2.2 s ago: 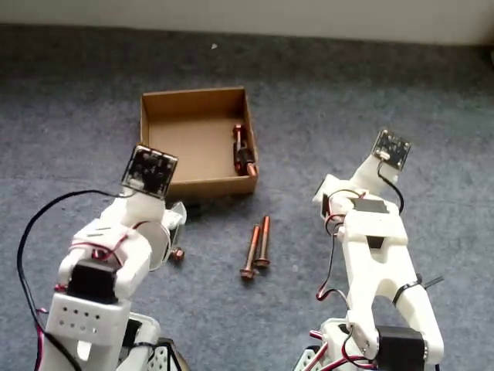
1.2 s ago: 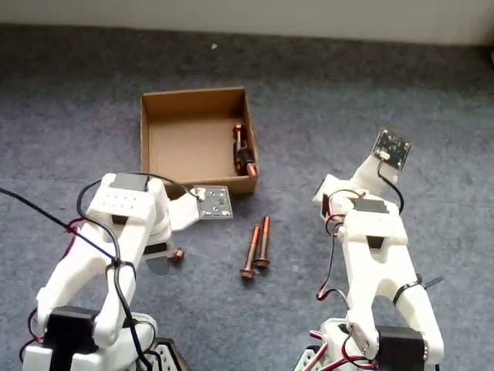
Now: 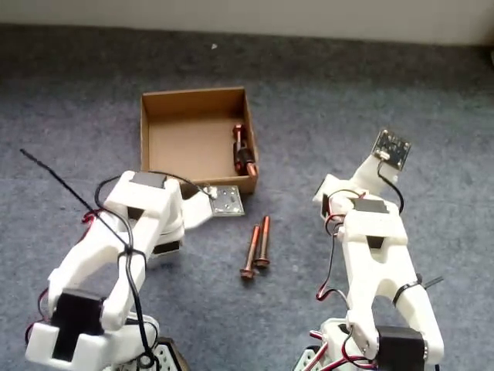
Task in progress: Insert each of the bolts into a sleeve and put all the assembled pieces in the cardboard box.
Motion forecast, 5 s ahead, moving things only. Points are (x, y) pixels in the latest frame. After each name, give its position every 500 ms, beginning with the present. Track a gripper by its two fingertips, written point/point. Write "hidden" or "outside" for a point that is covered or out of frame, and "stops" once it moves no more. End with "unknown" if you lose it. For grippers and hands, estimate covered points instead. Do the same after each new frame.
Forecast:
copper bolt: hidden hidden hidden (173, 166) (183, 169) (193, 178) (194, 181) (191, 180) (204, 188) (204, 189) (199, 187)
black sleeve: hidden hidden (291, 199) (272, 206) (231, 230) (210, 243) (209, 232) (211, 223) stops
left gripper: (163, 236)/(165, 249) (161, 218)/(168, 227) (170, 199)/(181, 205) (170, 171)/(186, 175) (176, 162)/(195, 165) (184, 171)/(205, 173) (185, 174)/(206, 177) (180, 172)/(202, 173) (193, 178)/(215, 182) (193, 179)/(214, 183) (188, 177)/(209, 181)
right gripper: (324, 187)/(337, 193) (324, 187)/(337, 193) (293, 196)/(310, 199) (261, 209)/(280, 205) (222, 234)/(239, 225) (201, 248)/(218, 235) (199, 238)/(214, 219) (201, 230)/(218, 211) (203, 231)/(220, 212) (208, 228)/(223, 209) (205, 231)/(219, 212)

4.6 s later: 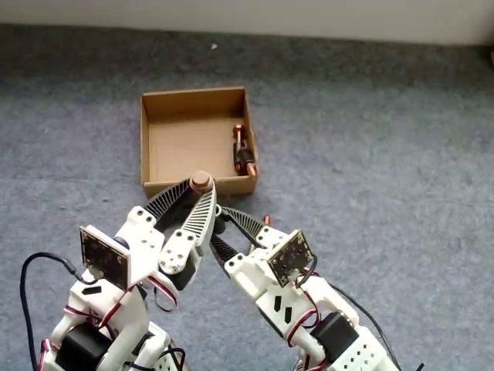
copper bolt: (203, 189) (198, 186) (208, 192) (221, 196) (228, 208) (242, 199) (236, 164) (232, 145) (222, 150) (207, 154) hidden
black sleeve: (218, 220) (213, 223) (212, 224) (225, 211) (229, 212) (243, 202) (236, 168) (232, 147) (222, 148) (206, 151) hidden
copper bolt with black sleeve: (239, 148) (239, 148) (239, 148) (239, 148) (239, 148) (239, 148) (239, 148) (239, 148) hidden (217, 151) (205, 151)
left gripper: (191, 179)/(213, 183) (188, 177)/(208, 181) (198, 183)/(218, 187) (205, 183)/(234, 194) (164, 179)/(202, 187) (116, 219)/(152, 223) (112, 220)/(149, 223) (110, 221)/(146, 224) (98, 220)/(134, 221) (79, 220)/(115, 216) (79, 220)/(115, 216)
right gripper: (209, 227)/(223, 208) (204, 232)/(218, 213) (203, 231)/(221, 213) (218, 220)/(235, 202) (218, 211)/(238, 199) (232, 201)/(252, 191) (225, 168)/(245, 158) (222, 149)/(241, 139) (220, 157)/(243, 147) (203, 184)/(231, 169) (180, 213)/(203, 194)

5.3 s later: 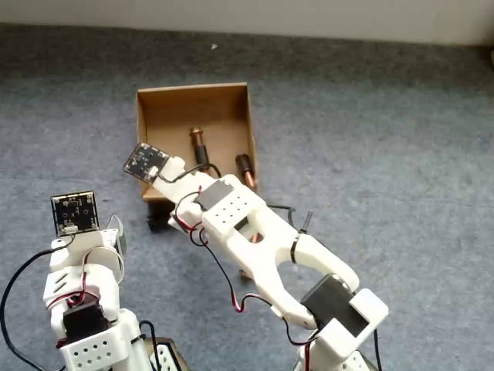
copper bolt with black sleeve: (201, 151) (184, 170) (180, 158) (179, 166) stops
copper bolt with black sleeve: (246, 171) (228, 172) (214, 153) stops
right gripper: (172, 218)/(194, 197) (168, 225)/(190, 204) (169, 227)/(190, 206) (168, 224)/(189, 203) (169, 225)/(190, 204) (170, 224)/(191, 204) (184, 225)/(198, 205) (187, 225)/(198, 207) (185, 223)/(195, 207) (187, 224)/(197, 209) (191, 223)/(202, 211)

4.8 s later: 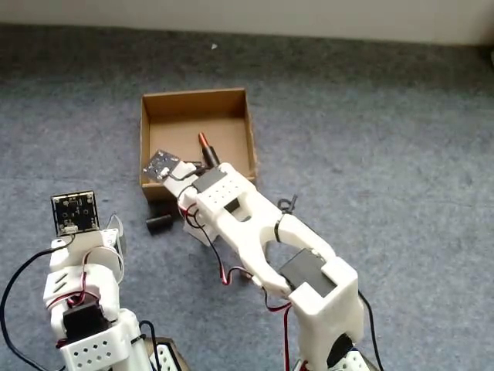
black sleeve: hidden hidden hidden (319, 196) (364, 183) (364, 183) (363, 185) (362, 188) (361, 189) (359, 189) (357, 189)
copper bolt: (264, 242) (264, 242) (264, 242) (264, 242) (264, 242) (264, 242) (234, 240) (204, 238) (182, 232) (182, 232) (186, 234)
copper bolt: (252, 252) (252, 252) (252, 252) (252, 252) (252, 252) (252, 252) (220, 239) (189, 226) (175, 219) hidden hidden
left gripper: (79, 220)/(115, 216) (79, 220)/(115, 215) (89, 215)/(125, 213) (131, 200)/(166, 206) (191, 222)/(223, 241) (228, 228)/(261, 244) (207, 225)/(236, 239) (186, 223)/(211, 233) (167, 220)/(189, 228) (169, 222)/(194, 232) (183, 219)/(208, 233)
right gripper: (188, 224)/(198, 210) (195, 222)/(207, 211) (262, 208)/(277, 202) (310, 199)/(328, 199) (352, 182)/(369, 190) (352, 182)/(369, 190) (351, 184)/(368, 192) (351, 186)/(368, 195) (350, 187)/(367, 196) (348, 187)/(366, 195) (345, 186)/(363, 195)

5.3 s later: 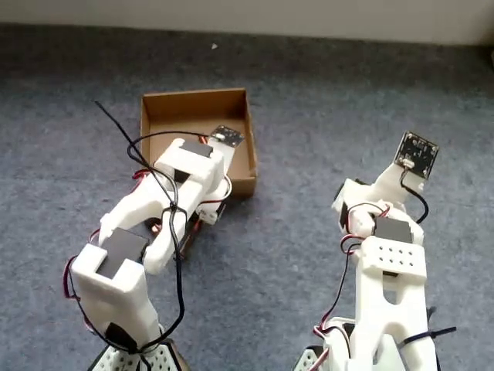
copper bolt: (191, 237) (188, 231) (185, 224) (186, 222) (188, 222) (189, 223) (189, 223) (189, 223) (189, 223) hidden hidden
left gripper: (184, 218)/(206, 231) (175, 214)/(194, 217) (166, 210)/(182, 202) (159, 203)/(175, 195) (155, 195)/(172, 194) (151, 192)/(170, 205) (159, 199)/(170, 231) (179, 207)/(175, 242) (191, 214)/(186, 246) (198, 222)/(196, 237) (208, 193)/(211, 207)

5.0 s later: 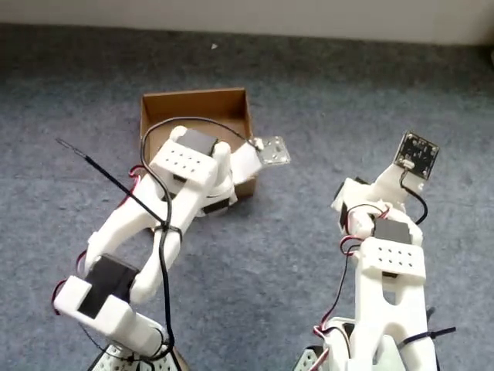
black sleeve: (357, 187) (324, 194) (281, 211) (251, 223) (239, 215) (225, 216) (225, 217) hidden hidden hidden (242, 207)
copper bolt: hidden hidden hidden (193, 153) (205, 161) (206, 161) (213, 166) (226, 175) (222, 185) (222, 189) (236, 199)
left gripper: (208, 193)/(211, 207) (198, 173)/(209, 183) (194, 158)/(211, 163) (186, 151)/(206, 152) (196, 156)/(216, 157) (196, 156)/(217, 158) (203, 158)/(225, 162) (216, 164)/(239, 170) (211, 174)/(233, 180) (211, 179)/(232, 184) (197, 187)/(229, 201)
right gripper: (345, 185)/(363, 194) (312, 195)/(333, 199) (269, 212)/(289, 209) (240, 225)/(260, 218) (227, 217)/(247, 207) (215, 223)/(232, 206) (215, 224)/(232, 207) (215, 225)/(233, 207) (215, 225)/(233, 206) (215, 224)/(233, 206) (226, 213)/(247, 199)

